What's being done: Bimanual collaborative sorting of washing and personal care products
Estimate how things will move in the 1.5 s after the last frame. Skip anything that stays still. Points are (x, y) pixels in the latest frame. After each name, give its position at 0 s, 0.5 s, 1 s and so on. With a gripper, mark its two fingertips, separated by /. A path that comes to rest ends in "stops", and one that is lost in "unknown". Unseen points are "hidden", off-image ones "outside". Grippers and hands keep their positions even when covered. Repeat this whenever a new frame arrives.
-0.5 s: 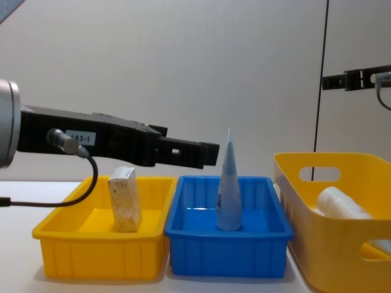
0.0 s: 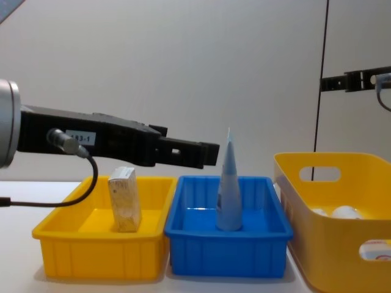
right gripper: (321, 85)/(349, 79) (317, 89)/(348, 83) (327, 105)/(362, 99) (338, 120)/(376, 115)

